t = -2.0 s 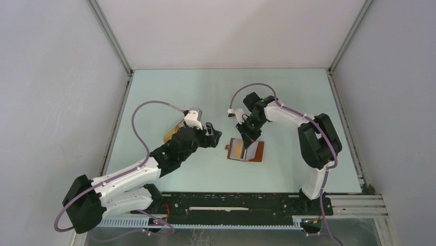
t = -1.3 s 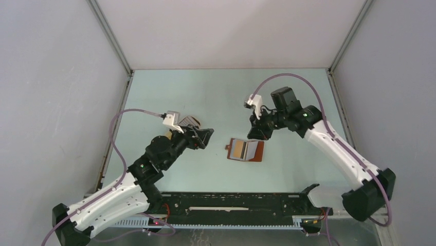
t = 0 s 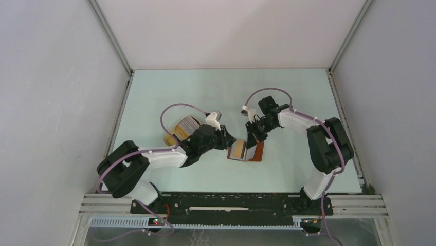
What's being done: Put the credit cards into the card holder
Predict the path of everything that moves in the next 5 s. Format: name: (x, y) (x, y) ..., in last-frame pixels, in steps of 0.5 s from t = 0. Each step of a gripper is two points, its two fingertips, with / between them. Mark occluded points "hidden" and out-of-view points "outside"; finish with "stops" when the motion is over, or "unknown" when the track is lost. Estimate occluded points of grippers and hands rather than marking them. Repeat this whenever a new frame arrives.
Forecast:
robot's left gripper: (231, 139)/(235, 139) (231, 142)/(238, 143) (232, 144)/(240, 145) (232, 144)/(239, 146) (234, 143)/(240, 145) (233, 146)/(239, 148) (237, 147)/(241, 149) (240, 149)/(244, 151) (249, 150)/(255, 153) (252, 152)/(258, 155) (242, 139)/(249, 143)
robot's right gripper: (247, 147)/(247, 147) (248, 150)/(248, 150) (248, 151)/(248, 151) (248, 151)/(248, 151) (248, 151)/(248, 151) (248, 151)/(248, 151) (248, 151)/(248, 151) (249, 147)/(249, 147) (256, 137)/(256, 137) (254, 140)/(254, 140) (254, 143)/(254, 143)

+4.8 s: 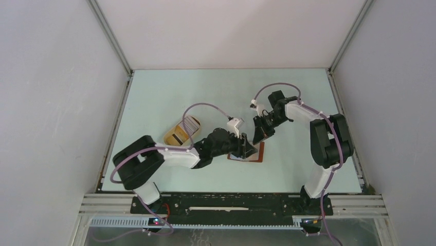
robot's left gripper: (251, 147)/(257, 150) (225, 127)/(235, 131) (186, 124)/(202, 121) (179, 132)/(192, 122) (176, 132)/(189, 120) (178, 133)/(188, 123) (179, 135)/(188, 125) (181, 131)/(187, 123) (180, 136)/(188, 126) (181, 133)/(187, 125) (182, 131)/(187, 125)
robot's right gripper: (254, 143)/(254, 143) (255, 143)/(255, 143) (252, 127)/(256, 120) (244, 139)/(247, 130) (245, 139)/(248, 130) (246, 139)/(248, 131) (245, 142)/(247, 133) stops

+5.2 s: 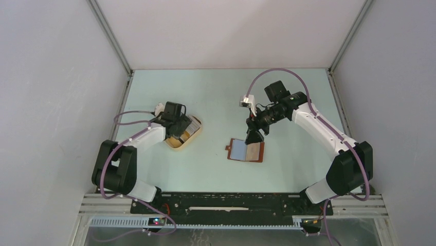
robot's left gripper: (182, 132)/(190, 123) (184, 133)/(191, 123) (185, 130)/(191, 123) (186, 129)/(191, 123) (185, 126)/(195, 121) (171, 125)/(185, 119) (173, 133)/(186, 124) (176, 137)/(184, 130) (178, 138)/(185, 131) (179, 135)/(184, 130) (182, 137)/(186, 132)
robot's right gripper: (246, 143)/(247, 134) (245, 143)/(247, 134) (245, 143)/(247, 134) (246, 143)/(247, 134) (241, 138)/(243, 129) (204, 120)/(209, 114) (197, 118)/(203, 114) (198, 121)/(203, 118) (196, 122)/(201, 120) stops

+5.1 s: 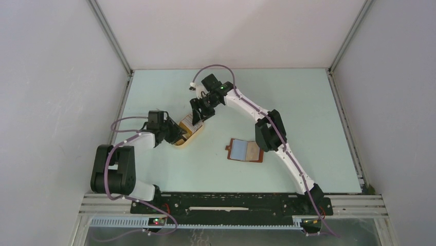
black credit card: hidden hidden hidden hidden hidden hidden (197, 118) (198, 114) (201, 108) (210, 114) (232, 129)
robot's left gripper: (182, 137)/(186, 132) (182, 137)/(186, 132) (182, 137)/(186, 132) (182, 137)/(186, 132) (182, 137)/(186, 132) (183, 136)/(186, 132) (183, 136)/(186, 132) (183, 136)/(186, 132) (183, 136)/(186, 132) (183, 134)/(187, 130) (186, 127)/(191, 125)
robot's right gripper: (193, 125)/(200, 122) (190, 126)/(198, 123) (190, 126)/(198, 123) (191, 126)/(198, 123) (191, 124)/(198, 121) (194, 123)/(198, 121) (196, 122)/(198, 121) (200, 119)/(200, 119) (203, 113)/(203, 113) (210, 110)/(210, 110) (240, 132)/(240, 132)

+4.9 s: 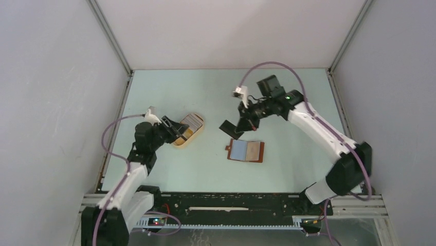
black credit card: (231, 129) (236, 131) (241, 133) (246, 135) (245, 140) (244, 147) (242, 154) stops
robot's left gripper: (184, 129)/(188, 126) (206, 122)/(215, 135) (233, 126)/(238, 138) (241, 129)/(243, 133) (241, 130)/(241, 130) (244, 144)/(244, 144) (242, 152)/(242, 152) (242, 151)/(242, 152) (234, 144)/(237, 155) (235, 145)/(238, 152) (239, 152)/(240, 154)
robot's right gripper: (236, 130)/(236, 130) (256, 137)/(256, 137) (254, 132)/(254, 132) (248, 136)/(248, 136) (249, 138)/(249, 133) (248, 146)/(249, 138) (246, 149)/(246, 147) (245, 151)/(245, 151) stops

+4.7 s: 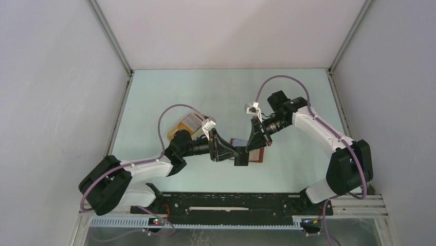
black credit card: (241, 156) (242, 158) (242, 159) (237, 148) (238, 145) (240, 145) (242, 146) (243, 146) (244, 148) (246, 151) (247, 152)
robot's left gripper: (237, 150)/(238, 153) (240, 153)/(241, 155) (241, 155)/(241, 155) (235, 141)/(235, 141) (236, 139)/(236, 139) (240, 138)/(240, 138) (241, 140)/(241, 140) (242, 140)/(242, 140) (244, 143)/(244, 143) (245, 146)/(245, 146) (245, 147)/(245, 147)
robot's right gripper: (245, 150)/(245, 150) (245, 152)/(245, 152) (245, 154)/(245, 153) (255, 157)/(255, 157) stops

